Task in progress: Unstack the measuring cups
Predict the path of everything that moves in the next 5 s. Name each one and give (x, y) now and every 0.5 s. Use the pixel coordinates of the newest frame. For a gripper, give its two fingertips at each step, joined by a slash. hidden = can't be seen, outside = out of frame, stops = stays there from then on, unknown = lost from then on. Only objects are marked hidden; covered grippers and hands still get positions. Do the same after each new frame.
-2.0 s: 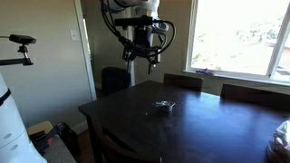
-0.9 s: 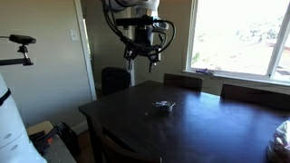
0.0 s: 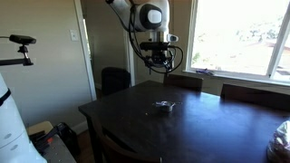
gripper: (167, 76)/(152, 74) (169, 81)/(155, 79) (170, 86)/(157, 84) (175, 97)/(163, 93) (177, 104)/(166, 100) (179, 107)/(169, 103) (182, 114)/(172, 109) (177, 110)/(167, 105) (167, 108)/(156, 104) (168, 103)/(156, 100) (170, 100)/(158, 97)

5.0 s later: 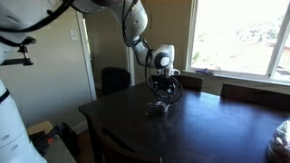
small metal measuring cup: (161, 105) (161, 105) (161, 105) (161, 105) (161, 105) (161, 105) (160, 106) (158, 108) stops
gripper: (170, 100)/(158, 97) (170, 100)/(158, 97) (172, 101)/(160, 97) (174, 104)/(162, 101) (175, 108)/(163, 105) (174, 111)/(163, 108) (174, 113)/(161, 110) (173, 112)/(160, 110) (174, 107)/(162, 105) (168, 105)/(156, 101) (167, 105)/(156, 101)

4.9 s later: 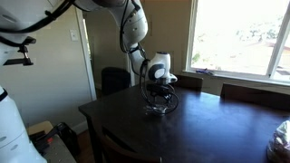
gripper: (168, 105)/(156, 101) (161, 106)/(150, 101) (158, 108)/(148, 102) (157, 110)/(151, 106) (156, 108)/(153, 107) (155, 106)/(154, 105) (156, 105)/(154, 104) (158, 102)/(156, 101) (158, 101)/(156, 100) (158, 104)/(150, 101) (159, 102)/(149, 97)

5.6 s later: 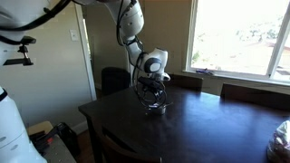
small metal measuring cup: (157, 107) (157, 107) (157, 107) (157, 107) (157, 104) (156, 103) (156, 102) (156, 99) (156, 94) (160, 96) (164, 103)
gripper: (156, 103)/(146, 97) (156, 103)/(146, 97) (158, 108)/(148, 102) (156, 109)/(149, 103) (154, 106)/(151, 103) (154, 105)/(151, 103) (154, 105)/(151, 103) (151, 100)/(150, 99) (152, 96)/(151, 95) (160, 96)/(158, 95) (167, 105)/(166, 104)

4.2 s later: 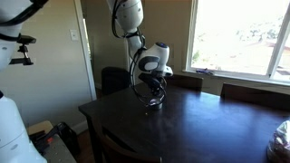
small metal measuring cup: (157, 92) (162, 99) (166, 105) (169, 110) stops
gripper: (154, 94)/(153, 94) (164, 98)/(162, 97) (167, 109)/(166, 107) (166, 110)/(166, 109) (168, 112)/(165, 107) (171, 112)/(164, 102) (165, 104)/(157, 95) (156, 103)/(148, 96) (155, 105)/(147, 99) (156, 107)/(149, 102) (154, 108)/(150, 104)

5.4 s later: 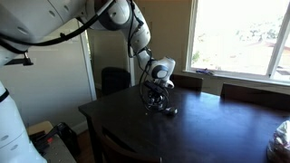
medium metal measuring cup: (156, 103) (156, 102) (156, 101) (156, 98) (160, 96) (167, 101) (173, 107) (178, 113) (180, 115) stops
gripper: (153, 106)/(151, 104) (154, 106)/(151, 104) (154, 106)/(152, 104) (154, 103)/(151, 101) (158, 99)/(155, 97) (166, 104)/(163, 102) (170, 112)/(167, 109) (172, 117)/(170, 115) (174, 119)/(172, 117) (175, 119)/(171, 113) (173, 111)/(165, 103)

